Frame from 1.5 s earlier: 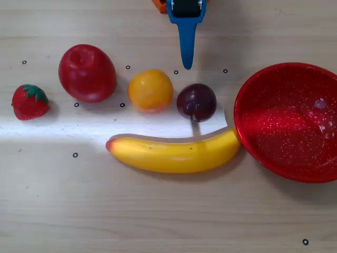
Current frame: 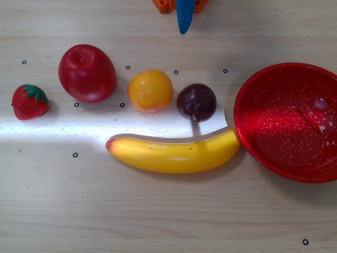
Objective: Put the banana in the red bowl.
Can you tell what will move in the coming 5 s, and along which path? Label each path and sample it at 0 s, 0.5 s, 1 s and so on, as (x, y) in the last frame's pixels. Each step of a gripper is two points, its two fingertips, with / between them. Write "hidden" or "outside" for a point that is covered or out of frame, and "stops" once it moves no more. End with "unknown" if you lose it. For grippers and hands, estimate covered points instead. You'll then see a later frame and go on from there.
yellow banana: (176, 153) (176, 153) (176, 153) (176, 153) (176, 153) (176, 153) (176, 153) (176, 153) (175, 150) (175, 145) (178, 143)
blue robot gripper: (183, 33)/(183, 31) (179, 77)/(179, 71) (174, 120)/(175, 111) (177, 170)/(179, 132) (182, 191)/(185, 134) (184, 199)/(189, 133) (184, 203)/(189, 133) (185, 198)/(190, 134) (185, 186)/(190, 134) (187, 174)/(190, 135) (187, 171)/(191, 136)

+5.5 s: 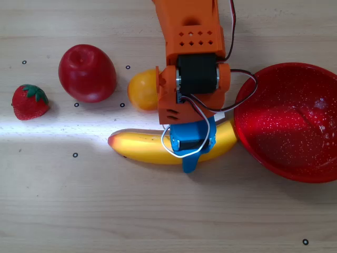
yellow banana: (177, 144) (153, 141) (150, 142) (190, 109) (245, 96) (281, 101) (285, 112) (290, 118) (296, 125) (297, 124) (298, 122)
blue robot gripper: (188, 172)/(191, 138) (157, 170)/(159, 138) (156, 172)/(158, 139) (205, 140)/(200, 105) (271, 121)/(254, 90) (310, 119)/(286, 92) (301, 123)/(281, 99) (278, 110)/(265, 94) (254, 96)/(250, 89) (232, 86)/(230, 81) (210, 77)/(209, 72)

